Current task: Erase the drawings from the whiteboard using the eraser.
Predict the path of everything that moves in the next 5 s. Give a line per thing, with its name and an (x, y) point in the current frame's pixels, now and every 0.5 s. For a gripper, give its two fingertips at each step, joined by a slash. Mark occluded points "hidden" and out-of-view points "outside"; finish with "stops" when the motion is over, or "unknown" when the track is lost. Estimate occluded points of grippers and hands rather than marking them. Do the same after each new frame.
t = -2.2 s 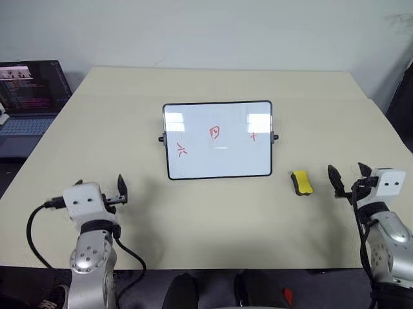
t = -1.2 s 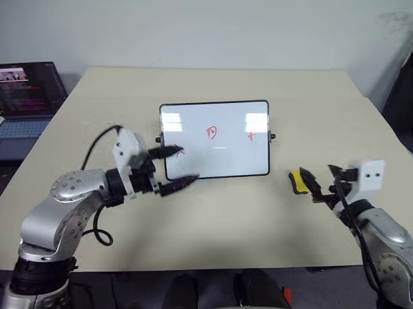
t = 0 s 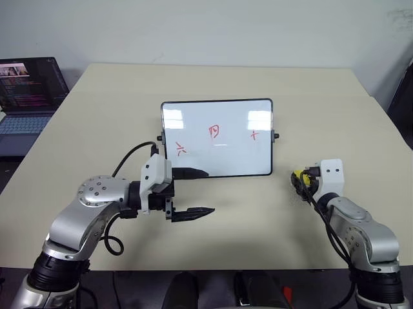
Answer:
yellow and black eraser: (301, 183) (301, 182) (266, 178) (215, 156) (197, 147) (189, 142) (188, 137) (186, 138) hidden hidden hidden
left gripper: (209, 174)/(215, 209) (200, 184)/(210, 215) (157, 189)/(176, 209) (139, 173)/(161, 192) (140, 165)/(161, 184) (143, 162)/(163, 182) (146, 166)/(165, 185) (148, 165)/(168, 185) (151, 165)/(170, 185) (153, 164)/(172, 185) (155, 165)/(173, 186)
right gripper: (292, 176)/(310, 174) (290, 177)/(307, 175) (250, 176)/(267, 170) (204, 160)/(213, 148) (189, 154)/(195, 140) (184, 149)/(186, 135) (182, 143)/(183, 128) (179, 145)/(179, 131) (181, 151)/(181, 136) (183, 156)/(183, 141) (187, 158)/(186, 144)

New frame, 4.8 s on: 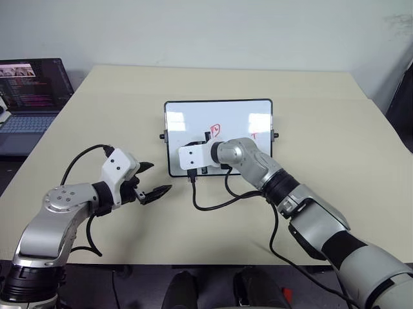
yellow and black eraser: hidden hidden (182, 144) (184, 140) (194, 138) (236, 160) (247, 163) (241, 157) (222, 133) (219, 127) (220, 130)
left gripper: (154, 165)/(172, 185) (157, 166)/(174, 187) (159, 171)/(176, 192) (160, 169)/(178, 190) (172, 159)/(188, 182) (177, 149)/(192, 173) (176, 140)/(192, 163) (177, 139)/(193, 161) (175, 143)/(192, 165) (172, 144)/(188, 166) (171, 144)/(188, 166)
right gripper: (185, 160)/(184, 145) (190, 156)/(190, 142) (174, 152)/(174, 137) (177, 148)/(176, 133) (183, 145)/(192, 130) (223, 162)/(237, 152) (235, 164)/(249, 155) (230, 158)/(243, 149) (213, 135)/(226, 126) (210, 131)/(221, 120) (212, 134)/(223, 123)

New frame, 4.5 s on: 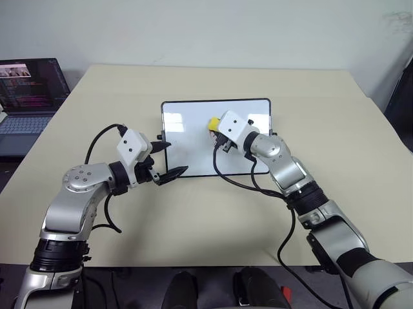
yellow and black eraser: (219, 127) (220, 130) (222, 132) (225, 127) (219, 127) (217, 128) (221, 126) (218, 139) (213, 144) (205, 135) (228, 152)
left gripper: (172, 144)/(188, 166) (171, 144)/(188, 166) (171, 144)/(187, 167) (171, 144)/(187, 168) (172, 146)/(188, 169) (172, 146)/(188, 169) (171, 147)/(187, 170) (170, 148)/(186, 172) (166, 151)/(183, 174) stops
right gripper: (210, 131)/(221, 120) (212, 134)/(223, 123) (214, 137)/(224, 125) (217, 131)/(227, 120) (211, 132)/(221, 120) (209, 133)/(217, 120) (213, 132)/(218, 118) (211, 145)/(214, 131) (206, 151)/(207, 136) (197, 141)/(197, 126) (220, 158)/(221, 144)

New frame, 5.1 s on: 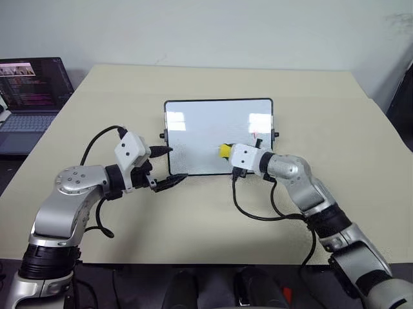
yellow and black eraser: (231, 153) (242, 144) (253, 134) (262, 127) (261, 131) (255, 139) (255, 141) (259, 135) (267, 146) (295, 175) (300, 179)
left gripper: (174, 149)/(189, 174) (183, 148)/(198, 173) (193, 146)/(206, 172) (201, 145)/(213, 171) (200, 146)/(212, 172) (198, 146)/(210, 173) (197, 146)/(209, 173) (197, 147)/(210, 173) (200, 148)/(212, 176) (206, 151)/(216, 180) (228, 157)/(232, 191)
right gripper: (223, 158)/(227, 145) (234, 148)/(241, 136) (245, 137)/(255, 126) (254, 130)/(266, 120) (254, 135)/(264, 124) (248, 142)/(258, 131) (248, 145)/(257, 133) (252, 139)/(261, 127) (259, 148)/(270, 138) (284, 174)/(299, 168) (290, 175)/(306, 172)

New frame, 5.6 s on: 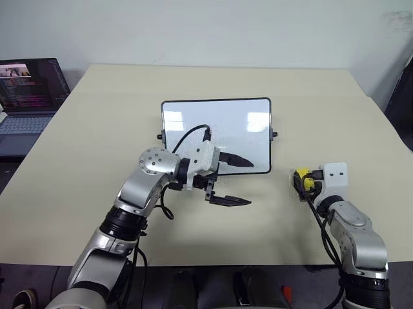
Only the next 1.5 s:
left gripper: (254, 165)/(252, 202) (202, 165)/(213, 190) (139, 167)/(165, 177) (90, 162)/(129, 161)

